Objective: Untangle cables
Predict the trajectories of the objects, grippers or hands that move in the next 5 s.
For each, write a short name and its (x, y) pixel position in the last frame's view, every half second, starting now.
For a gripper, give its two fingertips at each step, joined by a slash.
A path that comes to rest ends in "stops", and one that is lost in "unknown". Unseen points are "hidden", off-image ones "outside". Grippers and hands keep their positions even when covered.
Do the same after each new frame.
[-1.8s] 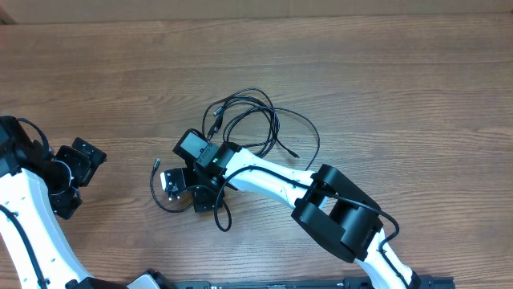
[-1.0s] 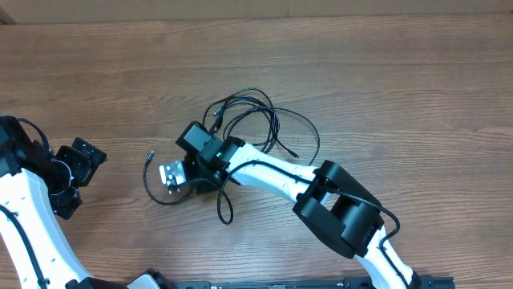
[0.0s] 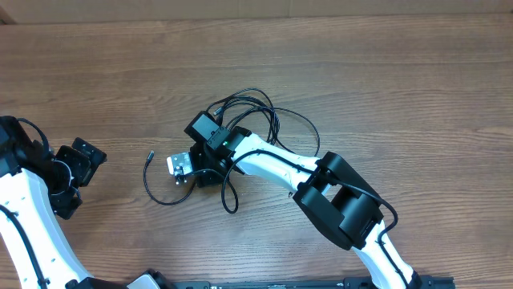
black cable with slim plugs: (238, 150) (238, 146) (237, 146) (237, 146) (237, 145) (238, 140) (241, 130) (243, 126) stops
robot's right gripper: (200, 183)/(195, 164) (197, 174)/(197, 174) (185, 154)/(185, 154) (198, 170)/(203, 150) (202, 170)/(202, 162) (199, 162)/(199, 162) (195, 120)/(195, 120) (214, 112)/(220, 109) (270, 112)/(284, 112) (270, 152)/(287, 152) (267, 196)/(267, 196)

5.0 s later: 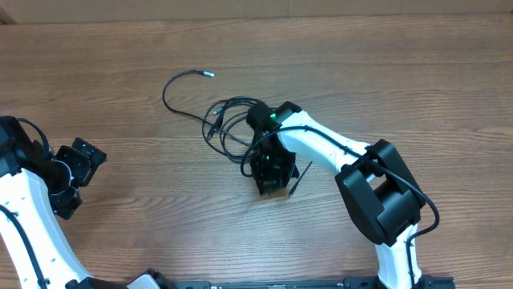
robot's left gripper: (82, 199)/(105, 160) (82, 199)/(105, 160) (82, 199)/(105, 160) (82, 199)/(105, 160) (82, 199)/(105, 160) (82, 199)/(105, 160) (82, 199)/(105, 160) (83, 194)/(102, 154) (124, 156)/(124, 156) (206, 145)/(215, 143) (245, 145)/(249, 145)
robot's right gripper: (267, 196)/(267, 196) (289, 161)/(289, 161) (296, 130)/(312, 130) (282, 127)/(282, 127) (257, 152)/(259, 153) (232, 179)/(233, 179) (310, 138)/(311, 139) (355, 124)/(387, 144) stops

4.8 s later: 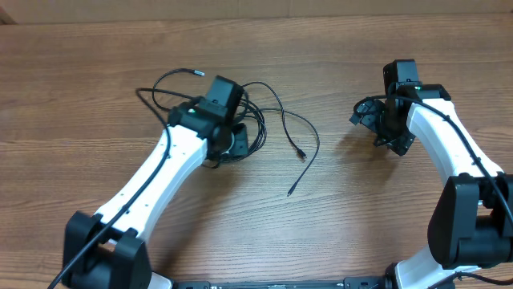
black cable with slim plugs: (235, 125) (235, 125) (235, 125) (235, 125) (224, 143) (219, 151) stops
black cable with USB plug: (241, 120) (241, 120) (241, 120) (241, 120) (229, 141) (221, 151) stops
robot's left gripper: (229, 149)/(239, 148) (250, 142)/(259, 143) (246, 138)/(257, 140) (246, 143)/(253, 145) (232, 174)/(233, 174) (226, 178)/(230, 180) (234, 165)/(241, 166) (240, 176)/(241, 176) (242, 174)/(247, 174) (243, 175)/(249, 175) (248, 173)/(255, 174)

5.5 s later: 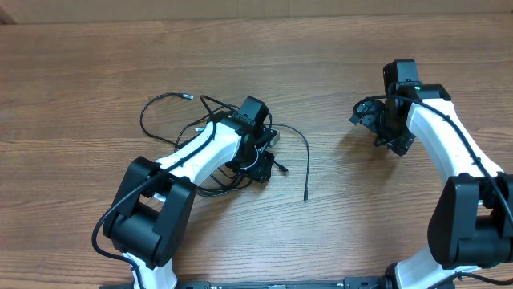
black cable with slim plugs: (220, 152) (220, 152) (221, 151) (223, 151) (224, 150) (226, 150) (228, 149) (231, 147) (240, 140) (253, 130) (241, 136)
black cable with USB plug: (224, 153) (224, 153) (226, 153) (230, 154) (234, 155) (237, 155) (239, 152) (241, 150) (245, 137) (250, 118) (240, 123)
robot's left gripper: (257, 173)/(268, 177) (248, 172)/(264, 176) (256, 168)/(271, 170) (278, 169)/(292, 167) (279, 163)/(284, 162) (277, 159)/(282, 158) (280, 151)/(287, 150) (286, 153)/(286, 153) (291, 130)/(291, 130) (264, 69)/(264, 69) (222, 51)/(222, 51)

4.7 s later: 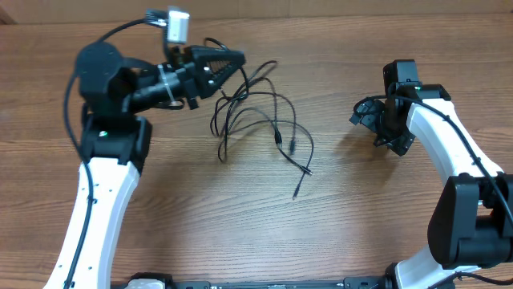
black cable with slim plugs: (258, 125) (230, 144) (232, 149) (232, 155) (231, 157) stops
black cable with USB plug: (252, 111) (232, 131) (233, 136) (229, 144) (228, 147) (228, 149) stops
robot's left gripper: (241, 56)/(241, 56) (223, 53)/(223, 53) (221, 59)/(222, 59) (211, 70)/(211, 70) (220, 81)/(220, 81) (231, 102)/(231, 102) (235, 111)/(235, 111) stops
robot's right gripper: (356, 124)/(388, 144) (356, 118)/(388, 139) (331, 116)/(355, 131) (276, 127)/(283, 124) (267, 116)/(279, 125) (258, 118)/(271, 131) (256, 116)/(269, 130) (250, 124)/(262, 136) (256, 134)/(256, 134) (252, 136)/(258, 142) (242, 146)/(250, 154)

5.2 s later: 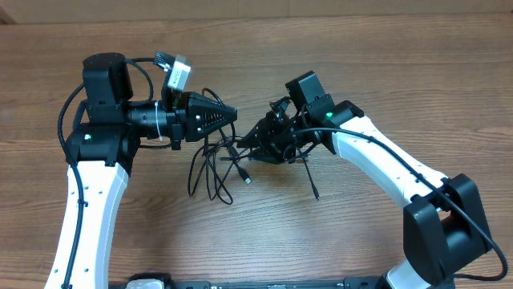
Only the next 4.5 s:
black cable with slim plugs: (232, 160) (232, 159) (231, 159) (231, 159) (232, 157) (233, 157) (234, 156) (235, 148) (232, 143) (228, 145)
black cable with USB plug: (228, 153) (229, 152) (229, 152) (229, 151) (229, 147) (229, 146) (232, 144) (234, 142) (230, 143) (224, 141)
robot's left gripper: (235, 113)/(235, 113) (235, 114)/(235, 114) (235, 115)/(235, 115) (232, 106)/(232, 106) (218, 89)/(218, 88) (218, 71)/(218, 71) (215, 70)/(215, 70) (194, 69)/(194, 69) (184, 69)/(184, 69) (185, 70)/(185, 69)
robot's right gripper: (240, 148)/(248, 156) (235, 139)/(235, 139) (241, 136)/(242, 137) (250, 159)/(253, 160) (249, 144)/(260, 137) (207, 147)/(211, 143) (210, 114)/(212, 113) (270, 136)/(270, 136) (251, 140)/(251, 140) (227, 141)/(244, 139)

